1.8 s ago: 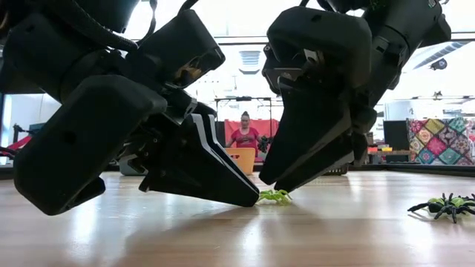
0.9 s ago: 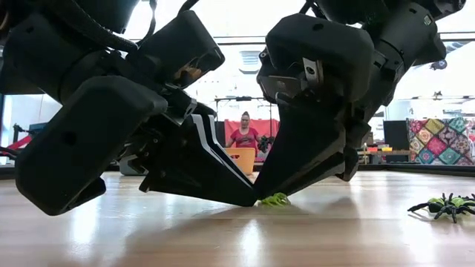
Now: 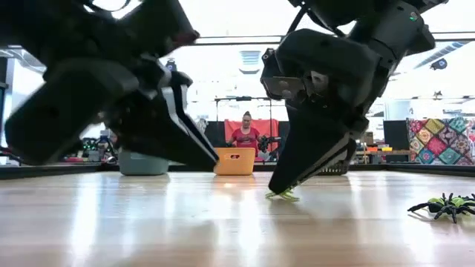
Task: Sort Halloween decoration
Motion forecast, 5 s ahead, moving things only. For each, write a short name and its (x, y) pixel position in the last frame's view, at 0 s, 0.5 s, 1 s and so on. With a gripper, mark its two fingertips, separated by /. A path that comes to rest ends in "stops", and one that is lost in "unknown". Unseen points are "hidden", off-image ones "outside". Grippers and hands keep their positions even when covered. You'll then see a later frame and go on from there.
green toy spider: (282, 194) (295, 116) (314, 111) hidden hidden hidden hidden hidden hidden hidden hidden
black toy spider: hidden hidden hidden hidden hidden hidden hidden hidden hidden (450, 186) (366, 161)
black plastic camera cover: (68, 111) (91, 63) (102, 53) (102, 53) (106, 46) (113, 39) (117, 33) stops
robot's left gripper: (214, 165)/(213, 169) (184, 105)/(184, 106) (181, 89)/(182, 90) (182, 89)/(183, 90) (183, 88)/(184, 88) (185, 84)/(186, 85) (187, 79)/(188, 79) stops
robot's right gripper: (276, 193)/(276, 193) (295, 119)/(295, 120) (315, 108)/(316, 108) (311, 115)/(315, 114) (297, 92)/(301, 96) (346, 76)/(348, 83) outside outside outside outside (351, 175)/(351, 175)

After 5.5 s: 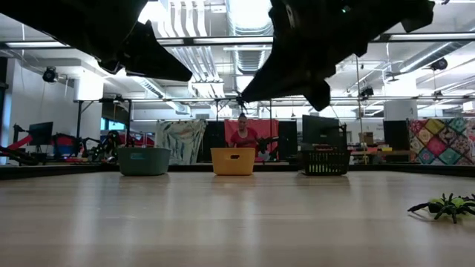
black toy spider: (240, 102) (221, 91) (226, 103) hidden hidden hidden hidden hidden hidden hidden hidden
black plastic camera cover: (117, 33) hidden hidden hidden hidden hidden hidden hidden (82, 2) (114, 0) hidden
robot's left gripper: (188, 77)/(190, 77) (160, 27)/(162, 26) (147, 7)/(148, 6) (148, 10)/(148, 9) (147, 11)/(148, 10) (147, 12)/(148, 11) (149, 11)/(149, 10) (150, 10)/(150, 7) outside outside (256, 4)/(257, 1)
robot's right gripper: (245, 101)/(245, 101) (223, 86)/(223, 86) (227, 102)/(228, 102) (226, 134)/(226, 134) (221, 135)/(225, 137) (211, 109)/(216, 112) (229, 64)/(231, 68) (297, 41)/(292, 50) outside/(399, 12) outside outside

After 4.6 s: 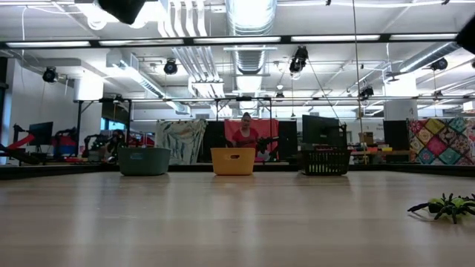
green toy spider: (451, 204) (451, 204) (451, 204) (451, 204) (451, 204) (442, 204) (416, 205) stops
black toy spider: (471, 200) (471, 200) (471, 200) (471, 200) (470, 200) (466, 198) (459, 191) (454, 195) (444, 196) (434, 198) (427, 198)
small gray toy skull: hidden hidden hidden hidden hidden hidden hidden (471, 189) (465, 193) (459, 197) (455, 199)
robot's left gripper: outside (263, 3)/(264, 0) (265, 4)/(267, 2) (265, 4)/(267, 2) (266, 6)/(267, 4) (266, 6)/(268, 3) (266, 6)/(268, 4) (267, 1)/outside outside stops

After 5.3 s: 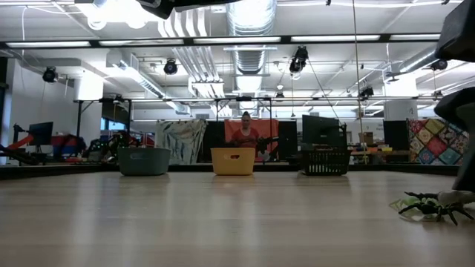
black toy spider: (425, 198) (408, 196) (415, 197) stops
small gray toy skull: (454, 199) (447, 198) (461, 194) (399, 154) hidden hidden hidden hidden hidden hidden hidden
robot's right gripper: outside/(472, 204) (464, 208)/(446, 201) (464, 207)/(463, 207) (449, 148)/(449, 148) (264, 110)/(264, 110) (188, 87)/(188, 87) (156, 110)/(156, 110) (151, 123)/(152, 123) (148, 123)/(152, 124) (150, 94)/(153, 96) (181, 16)/(182, 21)

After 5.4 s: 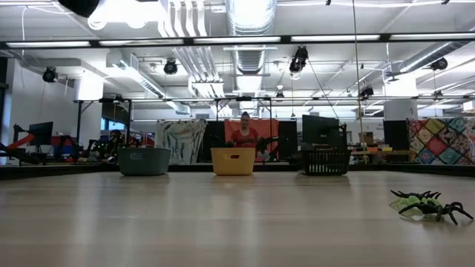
black toy spider: (416, 197) (416, 197) (416, 197) (416, 197) (416, 197) (416, 197) (416, 197) (416, 197) (416, 197) (416, 197) (401, 196)
black plastic camera cover: hidden hidden (151, 45) (205, 72) (241, 109) (256, 144) (266, 160) (266, 162) (261, 163) (253, 164) (253, 164)
robot's left gripper: outside outside (293, 44)/(292, 44) (341, 99)/(341, 101) (367, 132)/(368, 141) (384, 152)/(383, 167) (391, 162)/(391, 178) (392, 161)/(391, 177) (393, 173)/(390, 190) (387, 180)/(379, 199) (373, 196)/(367, 212)
robot's right gripper: outside outside/(415, 6) outside outside outside outside outside outside/(470, 209) (463, 209)/(454, 206) (458, 209)/(451, 207) (433, 204)/(427, 202)

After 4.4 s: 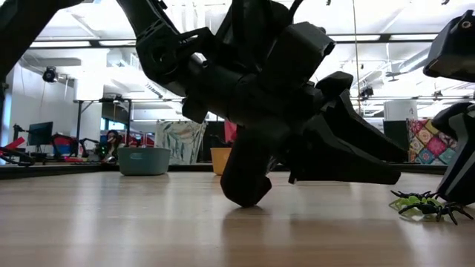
black toy spider: (416, 197) (404, 196) (394, 196) (393, 196) (393, 196) (377, 194) (375, 194) (374, 194) (368, 194) (363, 194) (360, 194)
black plastic camera cover: (253, 164) (253, 164) (236, 165) (226, 165) (228, 166) (255, 184) (272, 200) stops
robot's left gripper: (390, 179)/(382, 197) (374, 196)/(367, 211) (369, 197)/(361, 212) (356, 183)/(345, 199) (374, 167)/(361, 187) (364, 173)/(352, 191) (353, 139)/(345, 153) (329, 52)/(326, 55) outside outside outside
robot's right gripper: (459, 209)/(451, 206) (442, 206)/(436, 204) (428, 202)/(423, 201) (428, 202)/(423, 201) (428, 202)/(423, 201) (405, 197)/(401, 196) (406, 167)/(403, 168) (400, 155)/(396, 156) (379, 180)/(371, 178) (373, 202)/(368, 197) (367, 208)/(366, 206)

